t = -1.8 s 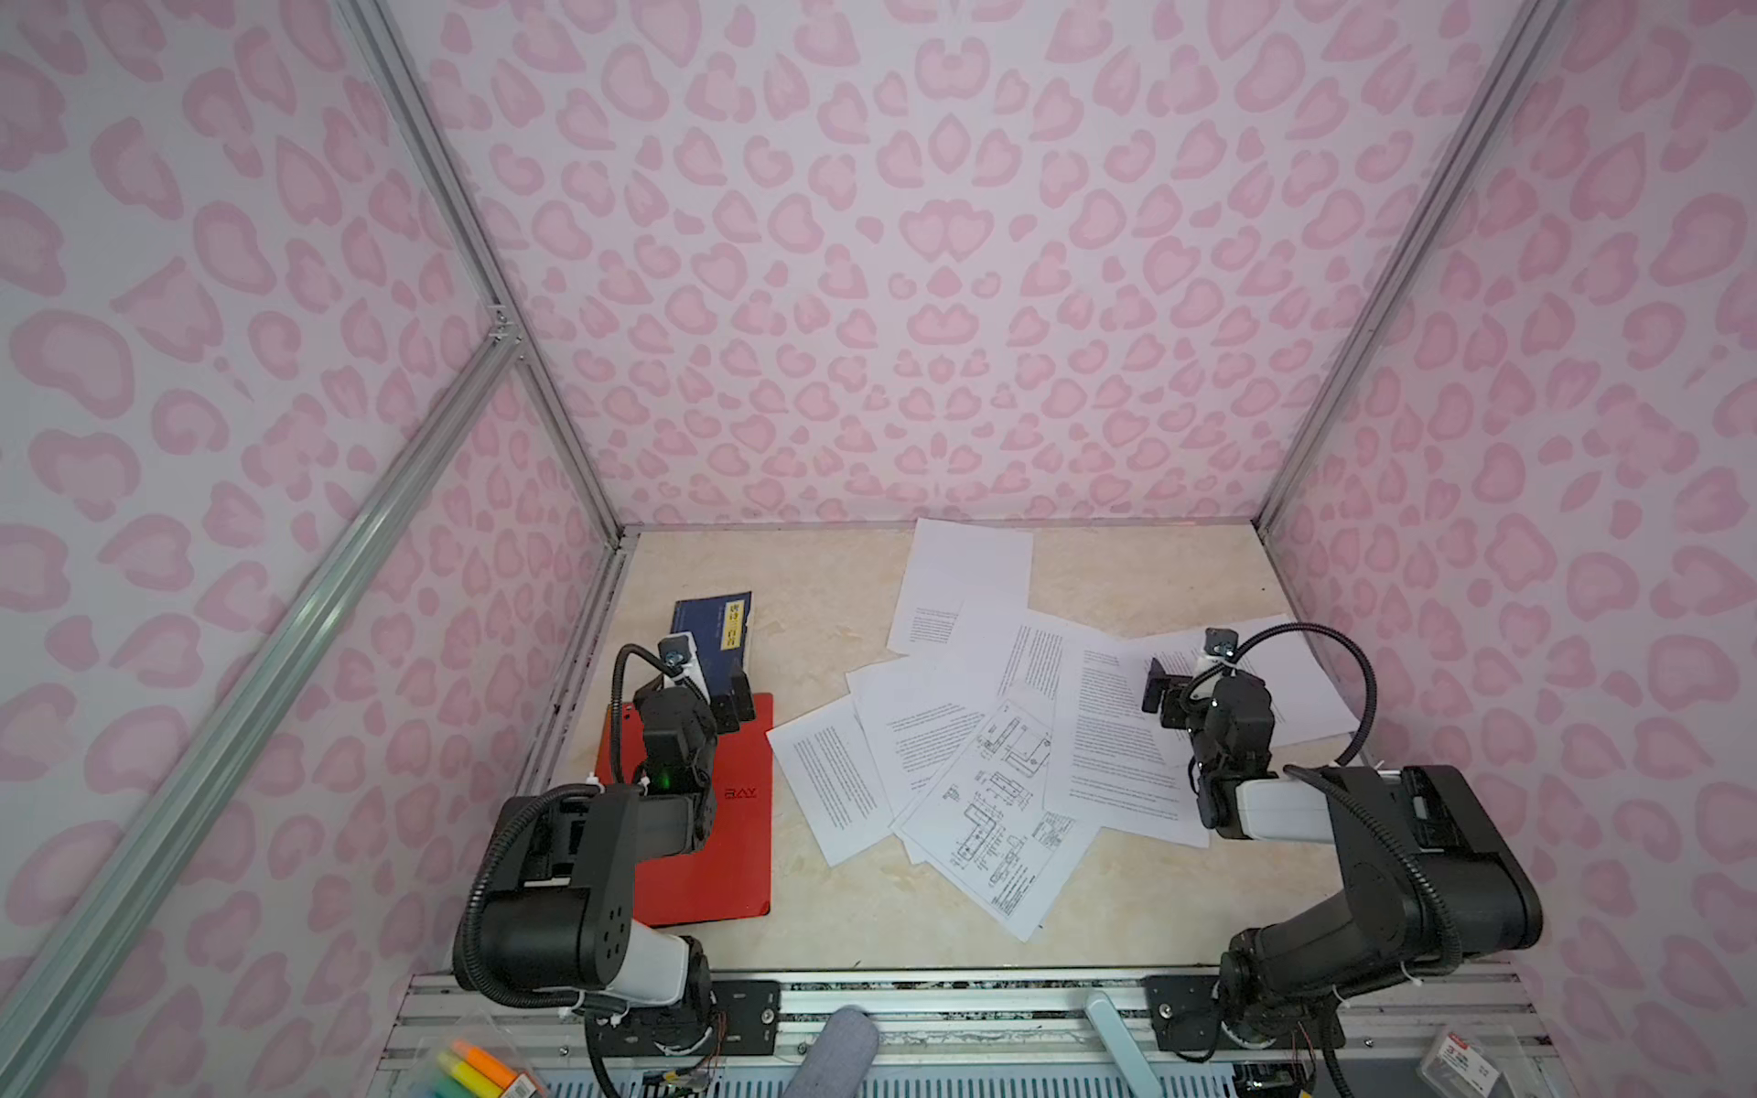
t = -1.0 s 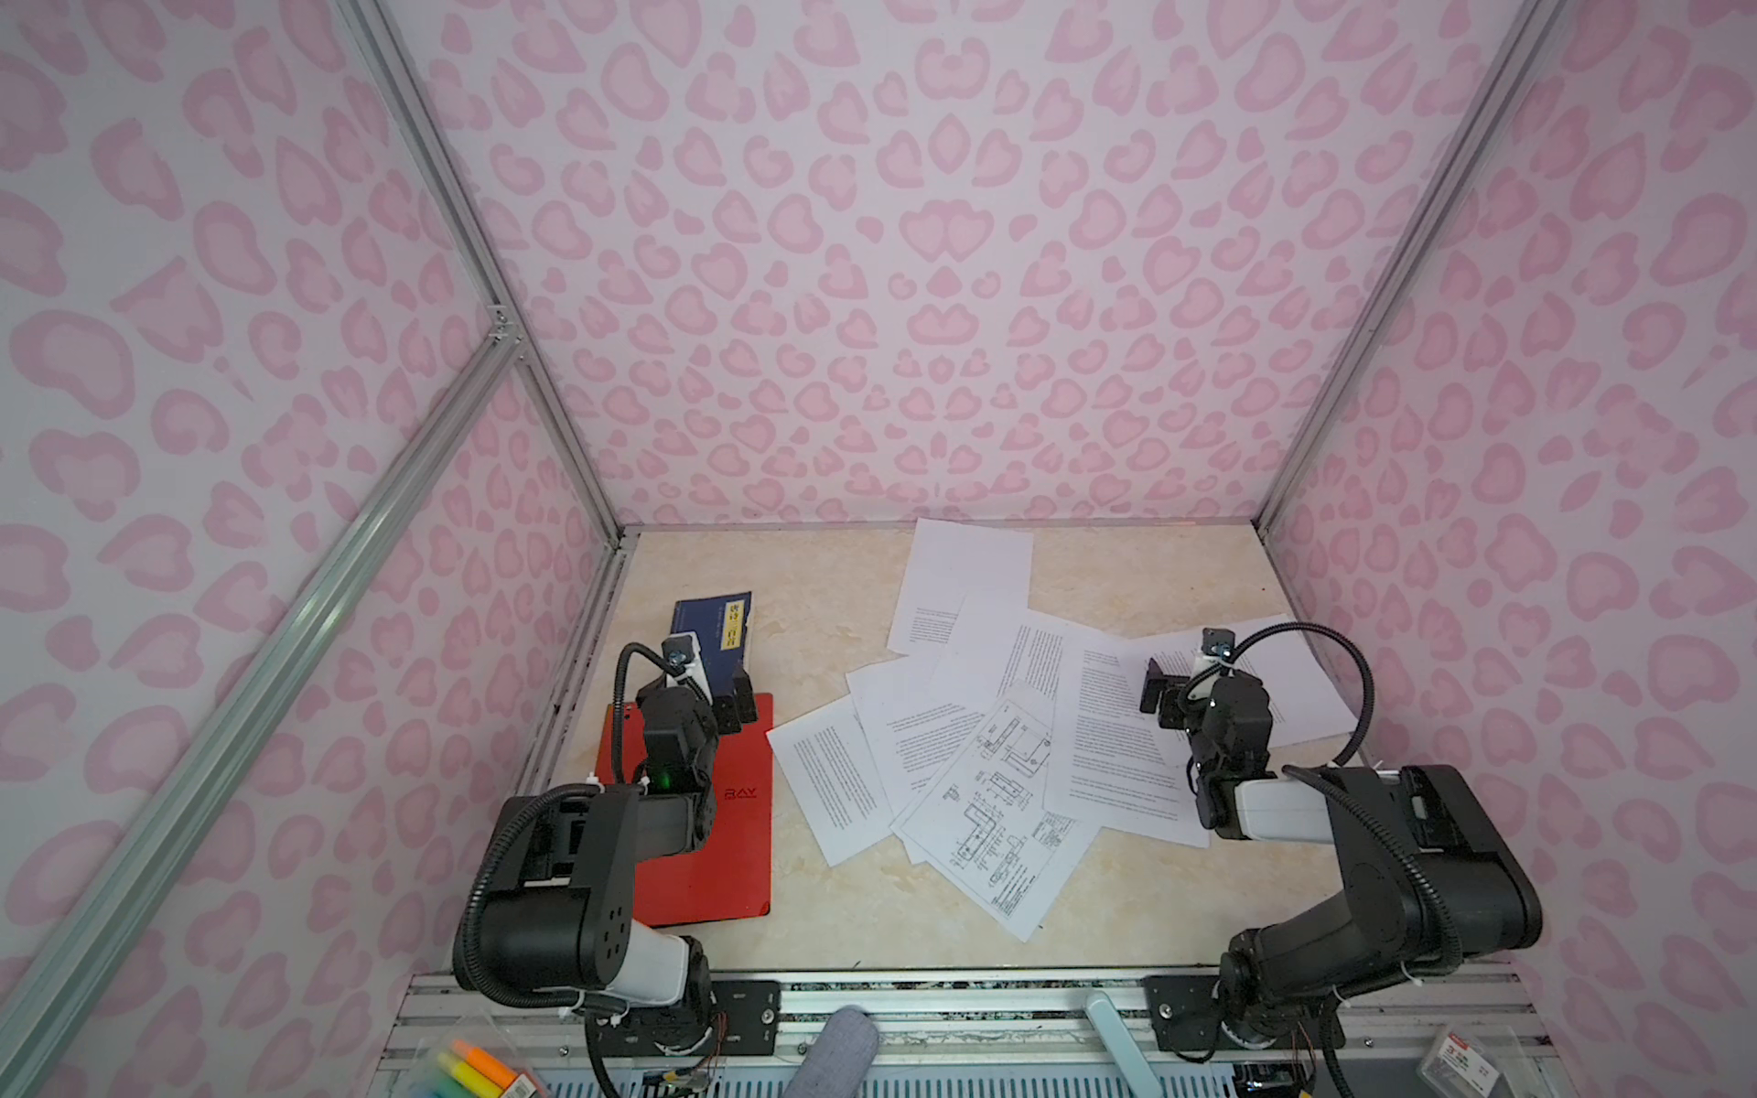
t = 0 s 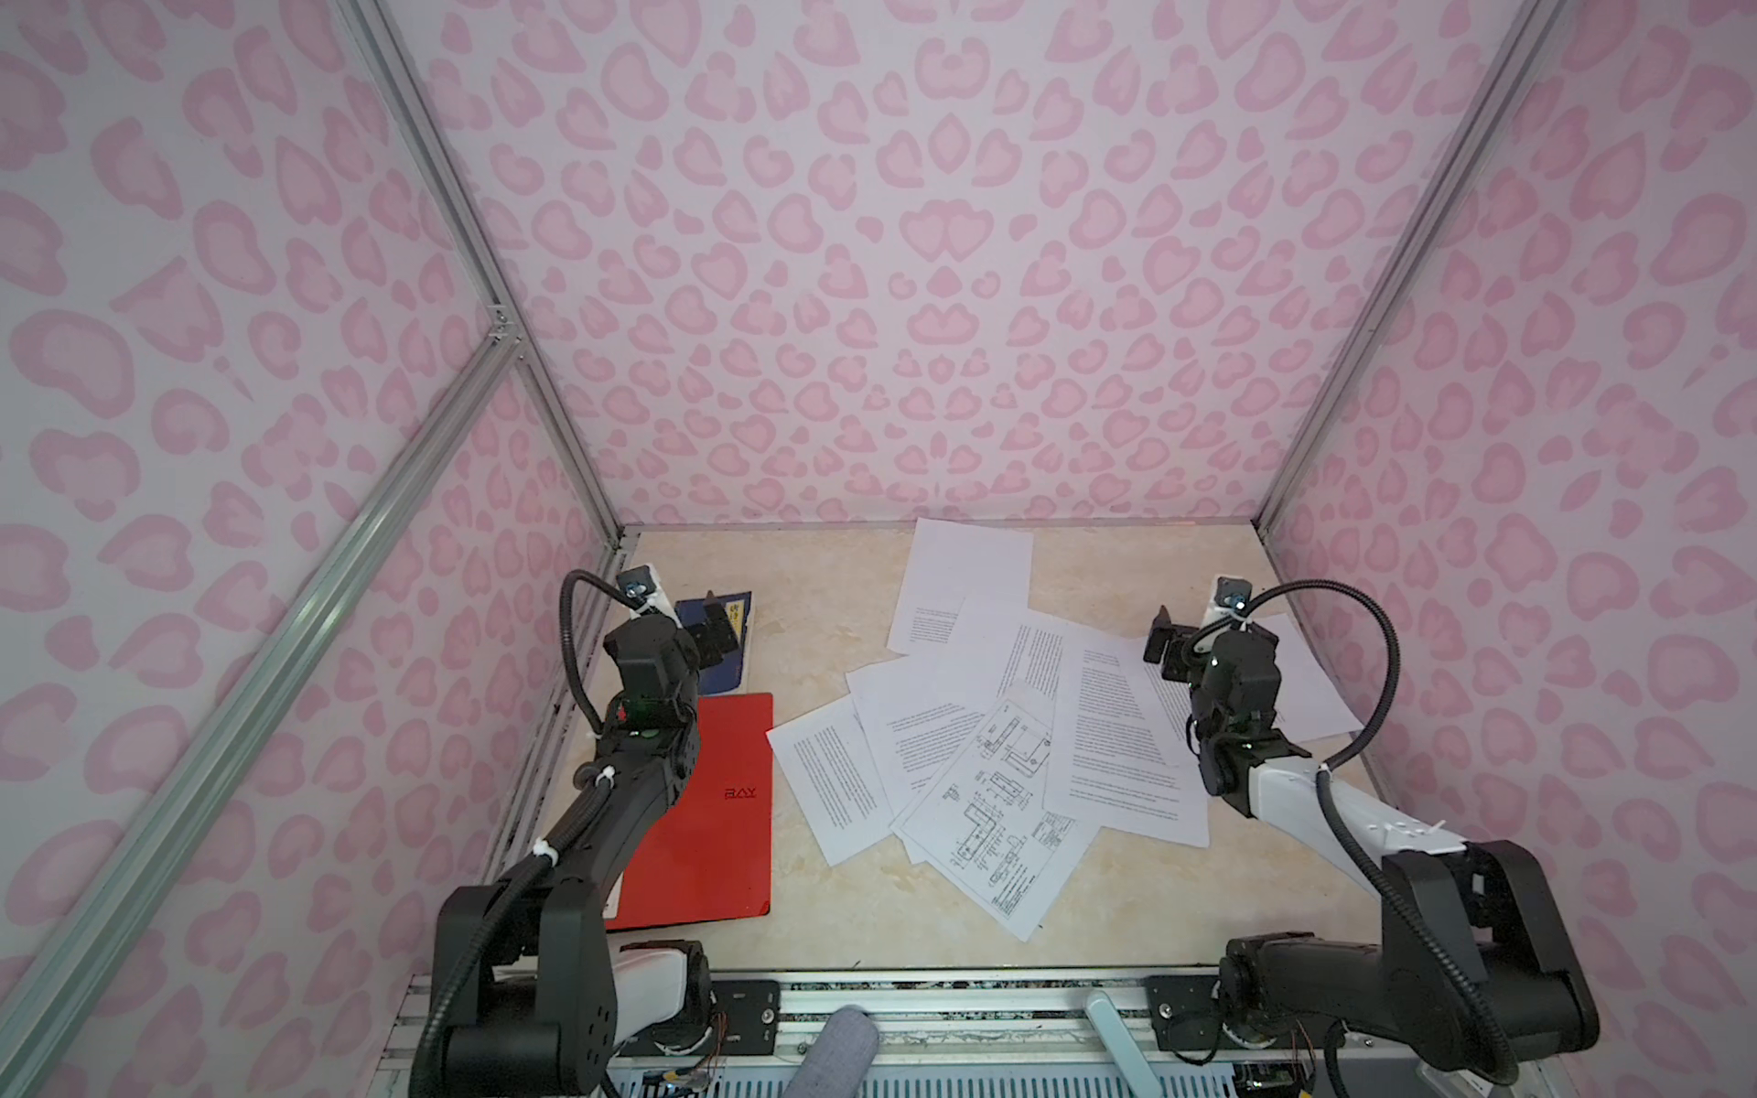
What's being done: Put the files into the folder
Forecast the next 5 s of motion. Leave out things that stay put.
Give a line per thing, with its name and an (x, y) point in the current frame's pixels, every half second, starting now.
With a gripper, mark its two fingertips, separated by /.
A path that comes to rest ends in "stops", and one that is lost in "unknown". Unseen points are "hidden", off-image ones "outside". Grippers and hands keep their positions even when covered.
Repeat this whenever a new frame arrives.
red folder with black interior: (681, 807) (681, 807) (681, 807) (707, 798) (727, 793) (733, 793) (739, 792) (791, 777) (854, 752) (881, 735) (884, 733)
sheet with technical drawing: (1013, 810) (1013, 810) (1013, 810) (1013, 810) (1013, 810) (1013, 810) (1013, 809) (1025, 801) (1055, 788) (1091, 784) (1102, 785)
printed text sheet: (851, 771) (851, 771) (851, 771) (851, 771) (851, 771) (877, 745) (949, 694) (1024, 670) (1065, 671) (1089, 672) (1101, 673)
printed text sheet: (942, 744) (942, 744) (942, 744) (942, 744) (942, 744) (953, 728) (1006, 700) (1063, 689) (1084, 692) (1100, 692) (1108, 692)
printed text sheet: (1128, 736) (1128, 736) (1128, 736) (1128, 736) (1128, 736) (1128, 736) (1128, 736) (1128, 736) (1139, 734) (1166, 733) (1177, 731)
mostly blank text sheet: (964, 590) (964, 590) (964, 590) (964, 590) (964, 590) (964, 590) (977, 586) (994, 582) (1002, 582) (1020, 586) (1024, 587)
robot's left gripper: (639, 618)/(710, 596) (580, 807)/(634, 742) (555, 848)/(597, 779) (592, 841)/(631, 774) (639, 831)/(681, 767) (632, 836)/(676, 773) (644, 825)/(697, 769) (700, 798)/(760, 760) (766, 769)/(827, 745) (796, 722)/(855, 707) (795, 706)/(850, 687)
robot's right gripper: (1167, 610)/(1243, 621) (1038, 621)/(1099, 632) (884, 737)/(940, 724) (873, 732)/(929, 720) (842, 748)/(879, 736) (838, 780)/(860, 773) (943, 684)/(963, 688) (896, 702)/(936, 699) (914, 716)/(953, 713) (993, 721)/(1029, 728) (953, 705)/(992, 710)

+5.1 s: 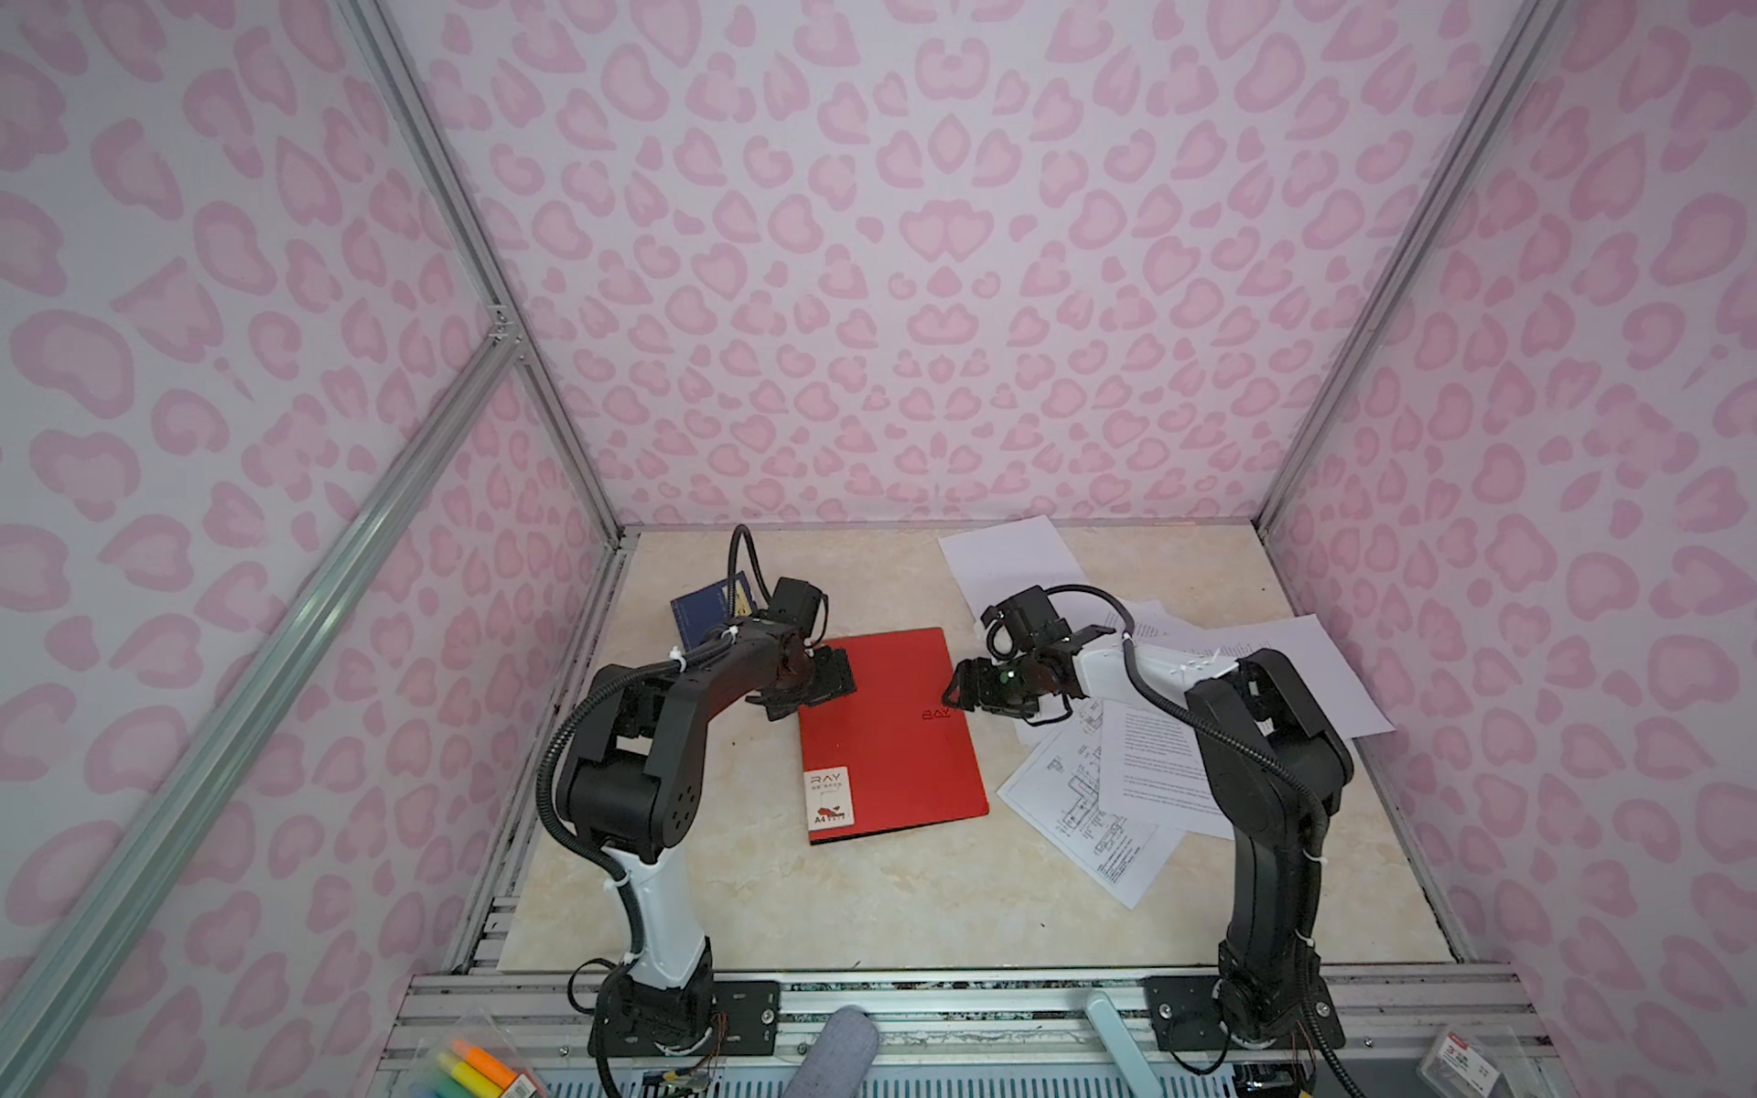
red folder with black interior: (884, 733) (882, 726) (881, 725) (881, 725) (881, 723) (882, 721) (884, 718) (895, 714) (878, 717) (832, 719) (818, 727)
robot's left gripper: (798, 704)/(848, 686) (803, 693)/(847, 673) (805, 690)/(849, 669) (806, 688)/(849, 663) (807, 693)/(849, 668) (812, 687)/(852, 662) (814, 684)/(853, 659) (827, 686)/(862, 655) (768, 665)/(827, 635) (623, 619)/(681, 567) (726, 725)/(774, 675)
robot's right gripper: (944, 700)/(982, 706) (923, 691)/(958, 699) (925, 680)/(962, 690) (925, 673)/(964, 685) (923, 693)/(963, 703) (923, 680)/(963, 692) (920, 671)/(959, 685) (910, 639)/(933, 659) (886, 634)/(917, 646) (711, 614)/(749, 612) (866, 715)/(876, 714)

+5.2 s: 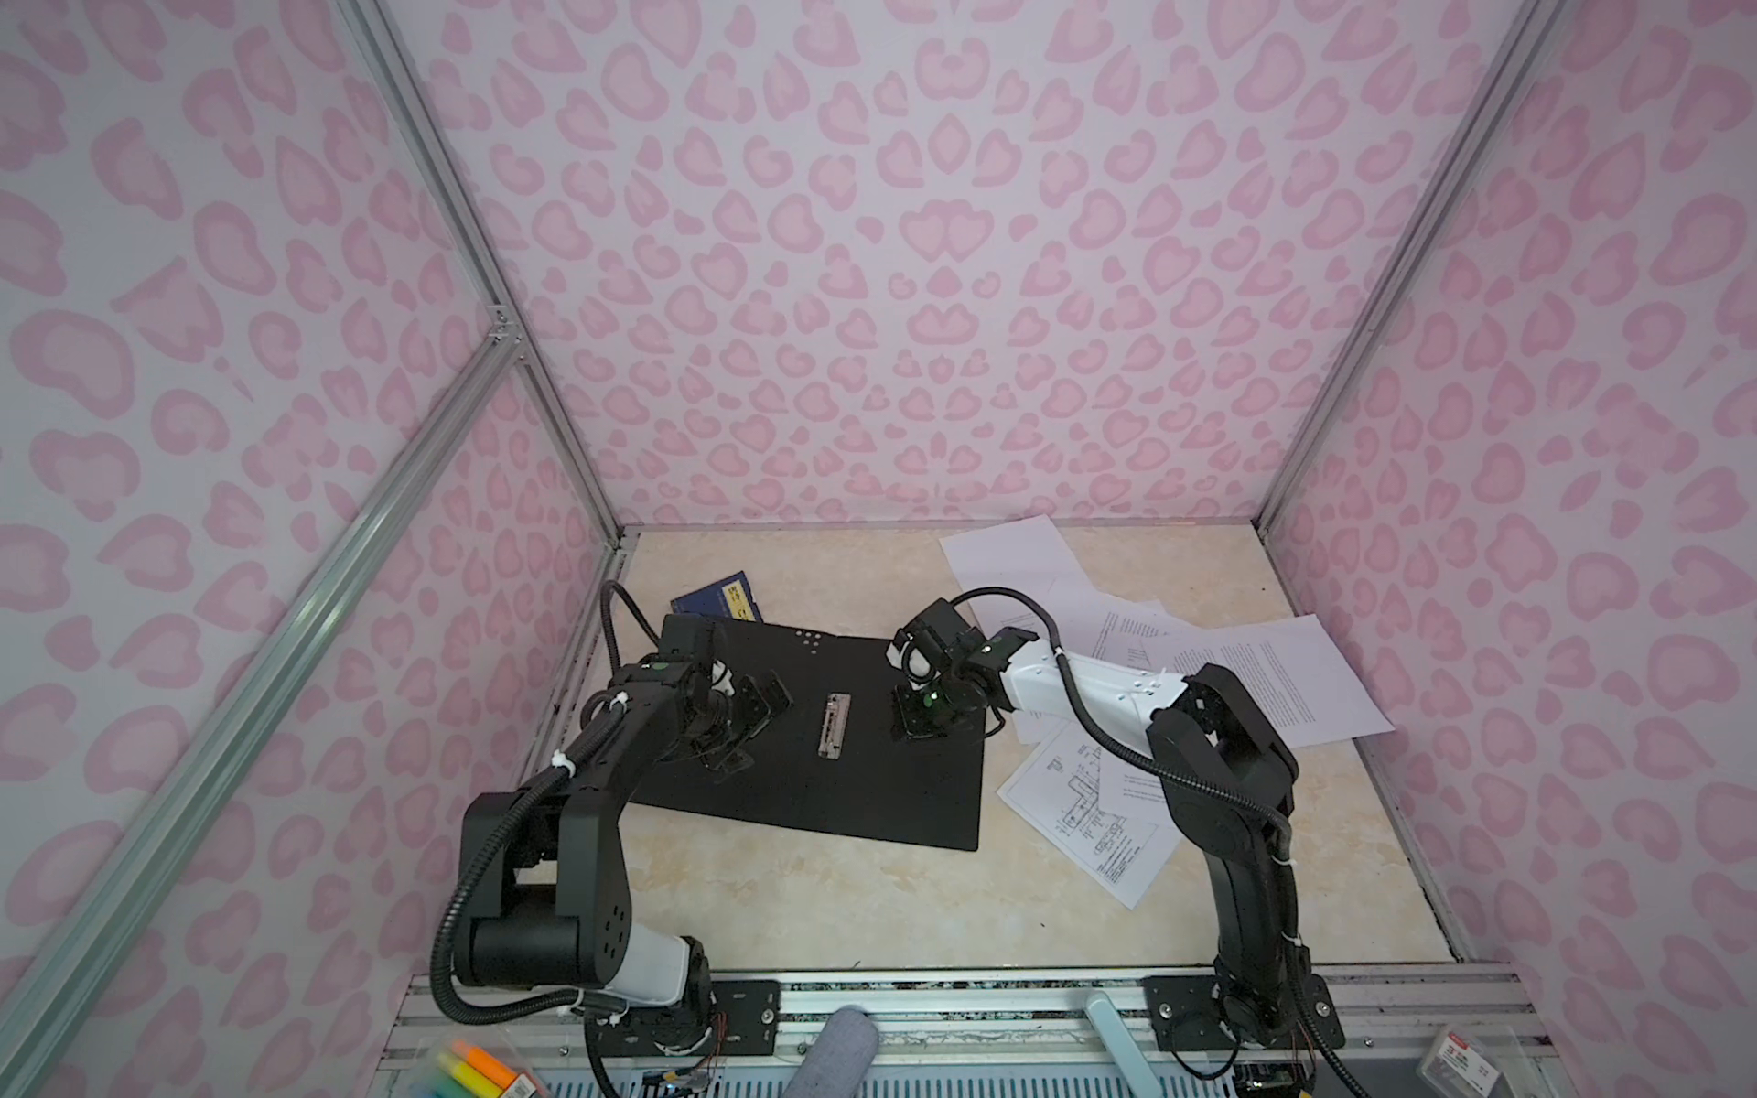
red folder with black interior: (813, 730) (815, 730) (826, 732) (829, 733) (839, 739) (858, 750) stops
robot's left gripper: (753, 758)/(800, 709) (777, 778)/(828, 737) (828, 774)/(886, 750) (834, 735)/(895, 714) (835, 735)/(895, 715) (861, 742)/(919, 714) (774, 767)/(823, 724) (765, 778)/(810, 732) stops
robot's right gripper: (893, 734)/(895, 734) (925, 731)/(926, 731) (975, 692)/(976, 692) (960, 689)/(982, 691) (959, 686)/(997, 691) (951, 689)/(989, 693) (868, 766)/(886, 764) (864, 772)/(877, 771) stops

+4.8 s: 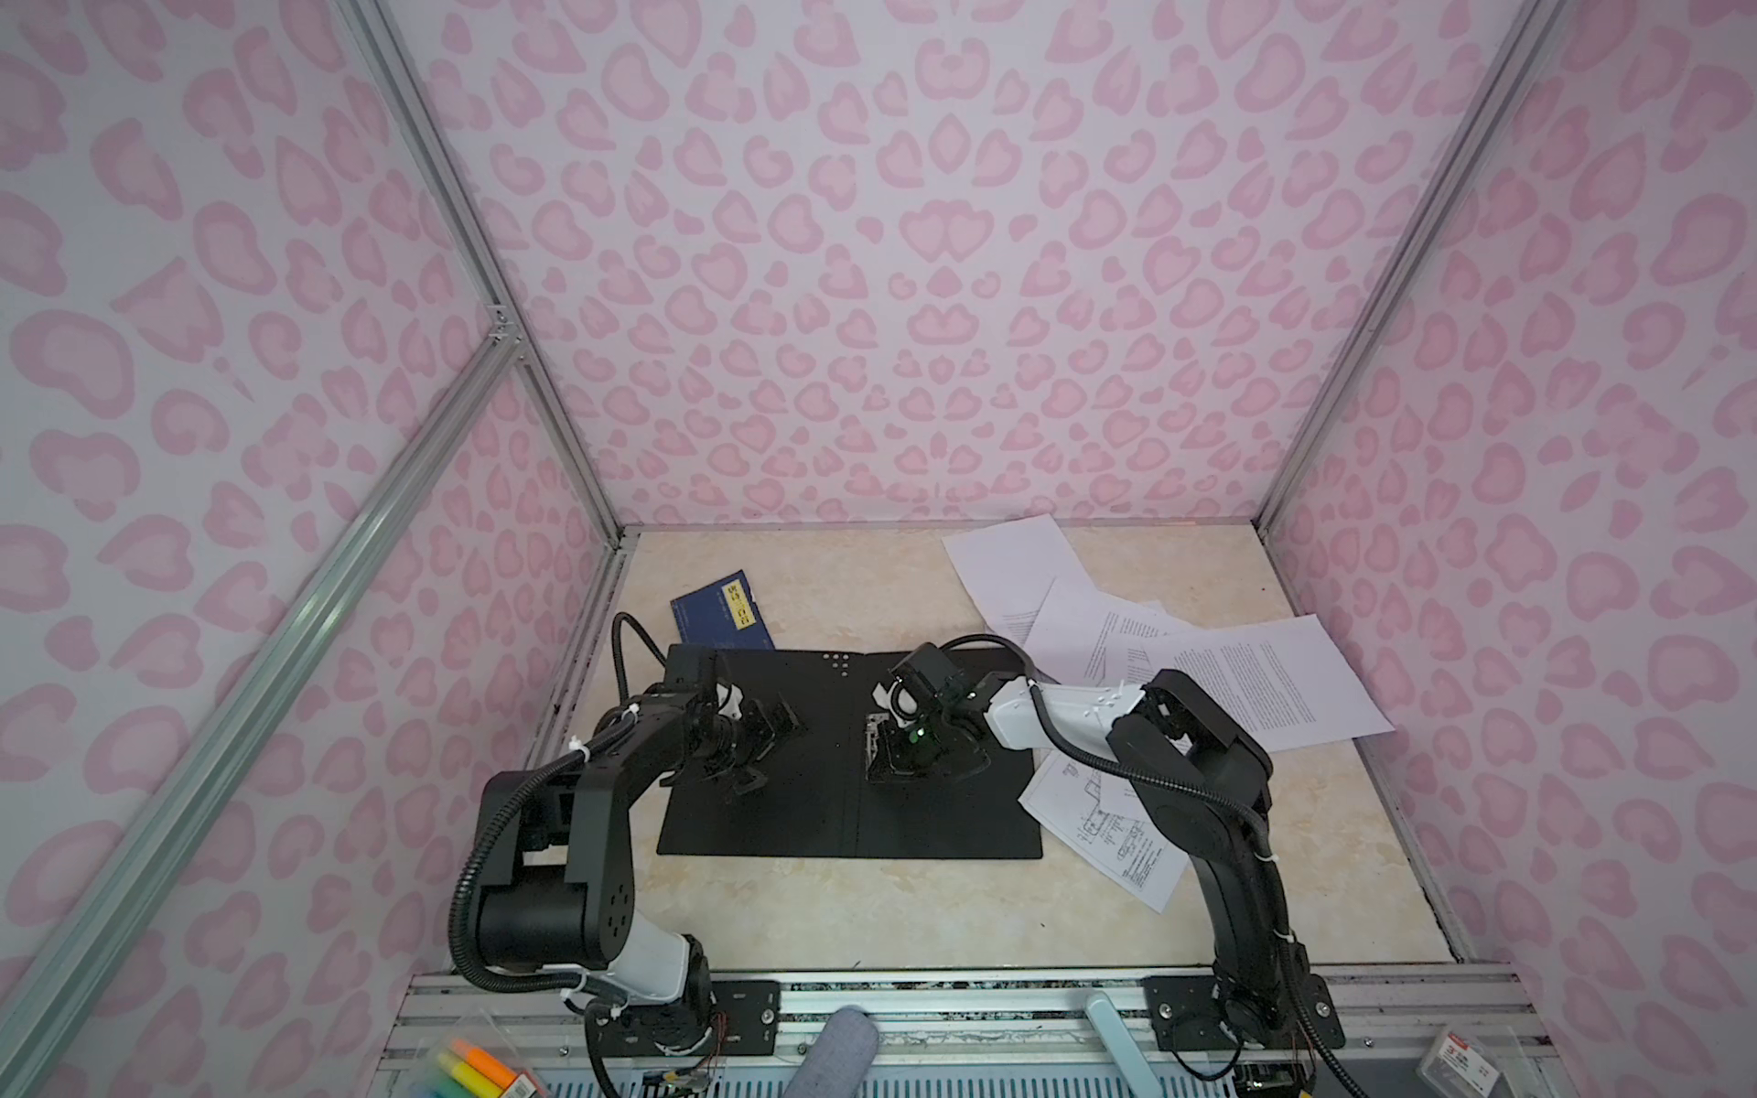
sheet with technical drawing: (1120, 791) (1120, 791) (1120, 791) (1120, 791) (1120, 791) (1120, 791) (1119, 786) (1117, 782) (1117, 780) (1060, 705) (1026, 669)
printed text sheet: (1178, 730) (1178, 730) (1178, 730) (1178, 730) (1178, 730) (1178, 730) (1175, 726) (1171, 721) (1165, 717) (1140, 703) (1134, 702)
robot's left gripper: (766, 782)/(810, 734) (765, 783)/(810, 735) (765, 783)/(810, 736) (754, 789)/(801, 743) (752, 752)/(809, 712) (949, 736)/(1015, 735) (1007, 787)/(1061, 793) (1027, 800)/(1059, 803) (1031, 796)/(1033, 795) (1048, 719)/(1050, 719) (1012, 642)/(1014, 641)
robot's right gripper: (874, 777)/(875, 777) (867, 763)/(871, 763) (869, 778)/(878, 777) (931, 768)/(933, 768) (1020, 712)/(1044, 718) (1179, 703)/(1218, 731) (1162, 715)/(1198, 742) (1152, 706)/(1184, 732) (1149, 706)/(1180, 732) (1166, 685)/(1196, 719) (1126, 683)/(1160, 719)

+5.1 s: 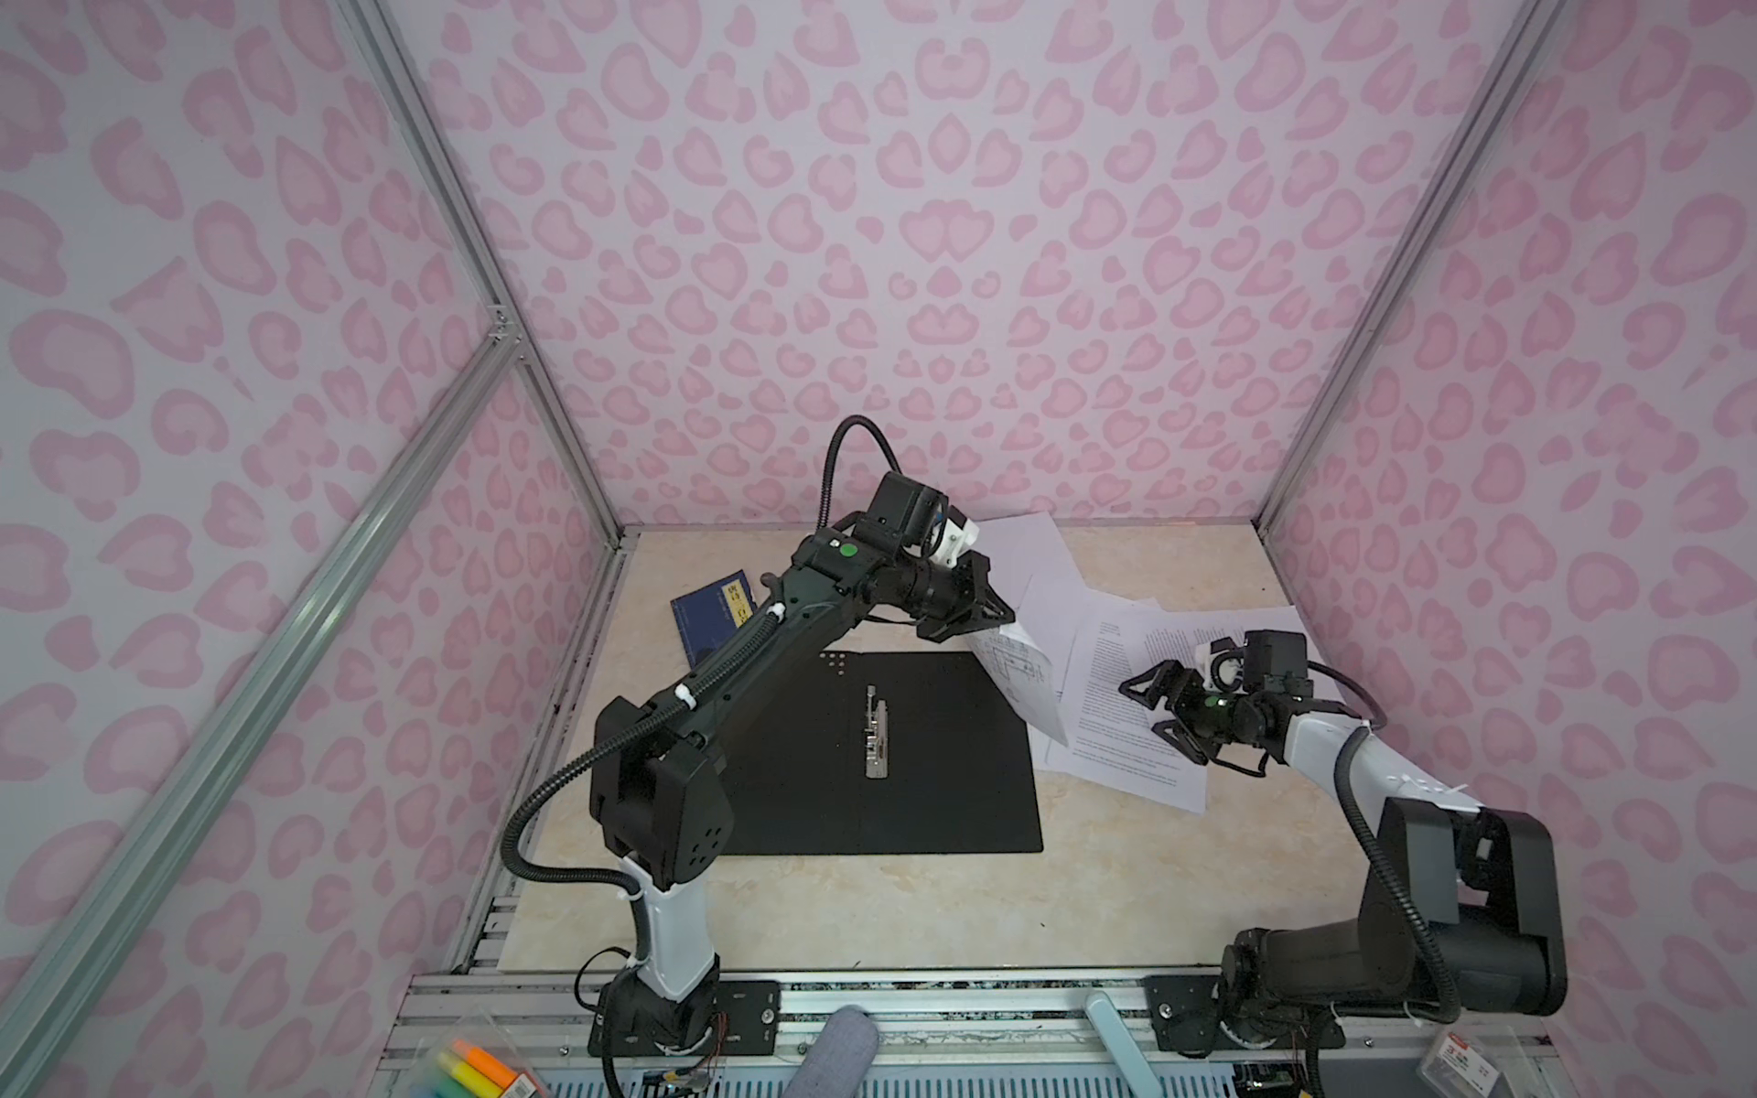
sheet with technical drawing: (1021, 664) (1065, 620) (1071, 640) (1040, 653) (1066, 624) (1086, 615) (1065, 642) (1034, 641) (1021, 659) (1015, 671) (989, 677)
robot's left gripper: (1015, 619)/(1017, 617) (1061, 561)/(1062, 560) (1053, 591)/(1054, 589) (1033, 594)/(1034, 593) (1056, 554)/(1058, 552) (1080, 569)/(1080, 568) (1014, 617)/(1015, 615) (981, 653)/(982, 651) (962, 654)/(964, 653) (954, 660)/(960, 657) (869, 664)/(922, 659)
robot's right gripper: (1121, 687)/(1152, 725) (1113, 637)/(1120, 689) (1082, 613)/(1072, 658) (1082, 609)/(1068, 654) (1078, 615)/(1061, 668) (1080, 597)/(1055, 644) (1074, 608)/(1063, 626) (1070, 611)/(1054, 644) (1063, 624)/(1049, 655) (1054, 645)/(1053, 647) (1032, 617)/(1032, 618)

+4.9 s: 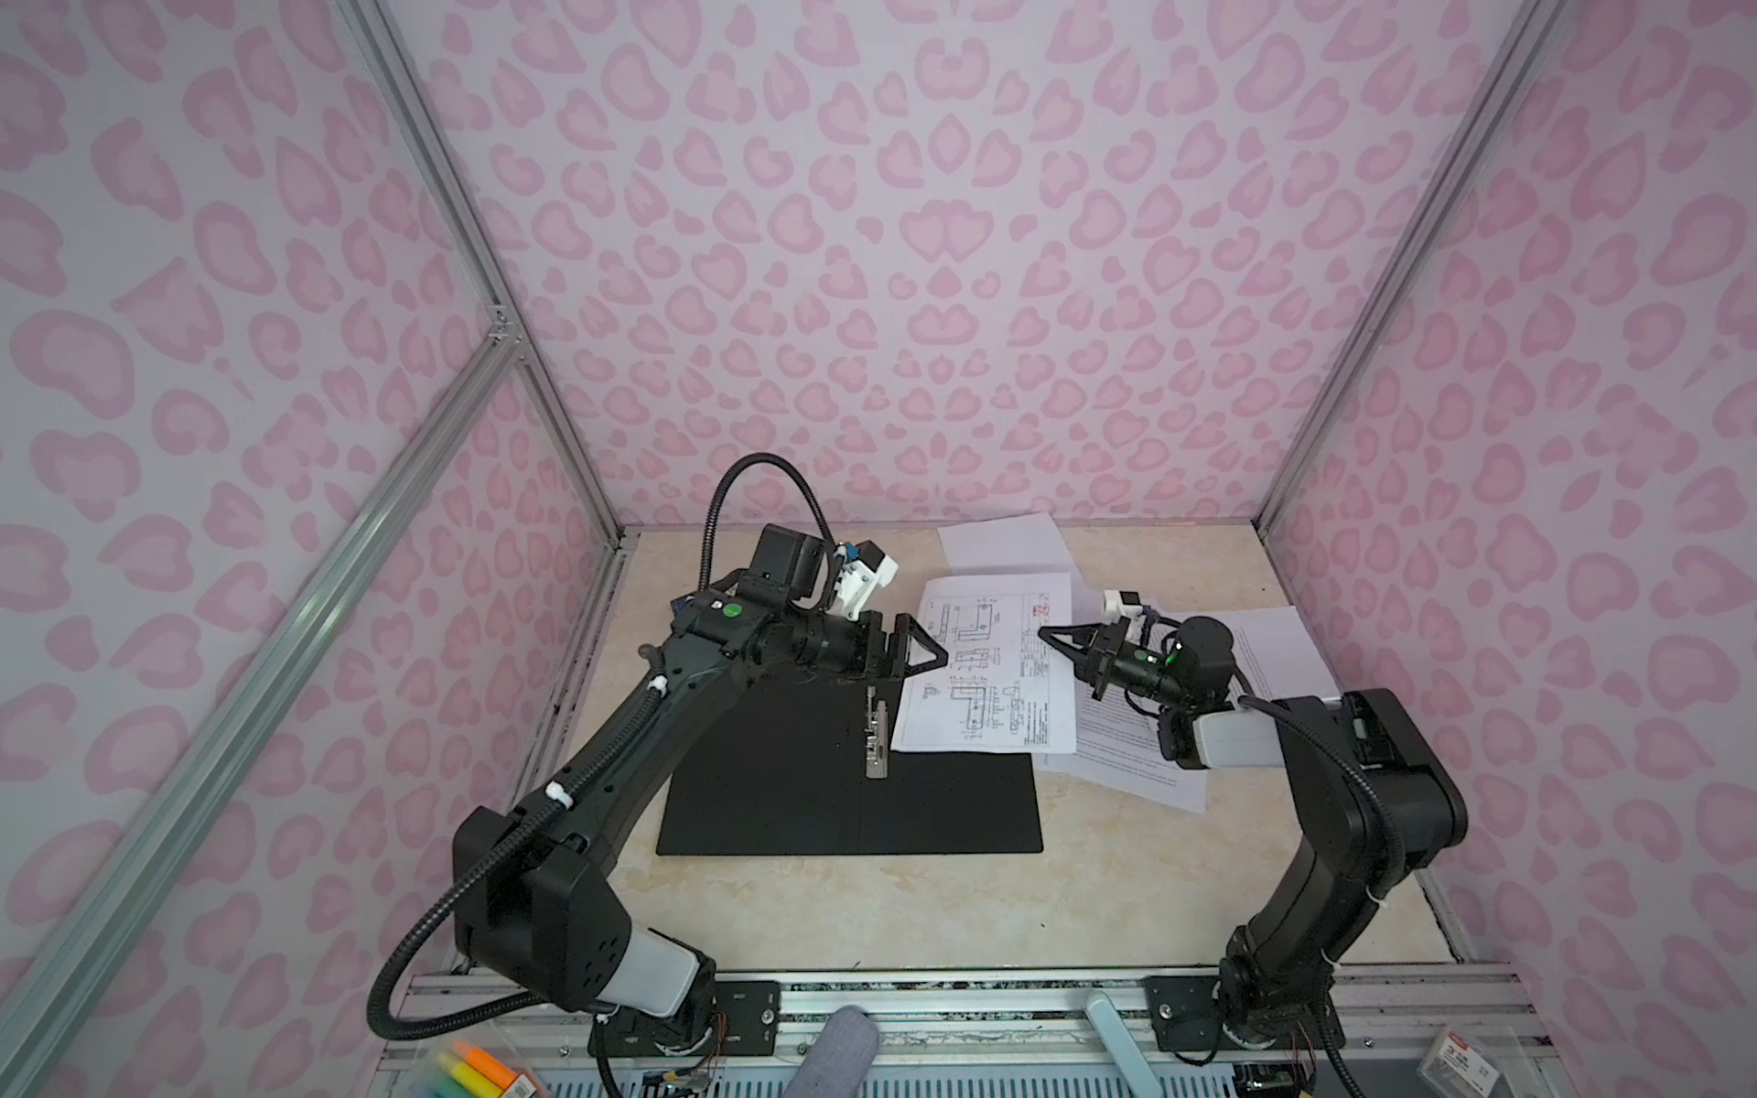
sheet with technical drawing: (991, 664) (983, 727) (958, 723) (953, 753) stops
robot's left gripper: (896, 663)/(945, 657) (794, 703)/(852, 683) (786, 742)/(844, 716) stops
robot's right gripper: (1040, 630)/(1040, 631) (1016, 684)/(1016, 684) (972, 671)/(973, 672) (983, 708)/(985, 709) (990, 723)/(992, 723) (997, 712)/(998, 713) (989, 713)/(990, 714) (988, 715)/(990, 716) (986, 716)/(987, 717) (979, 711)/(992, 719) (971, 711)/(987, 721)

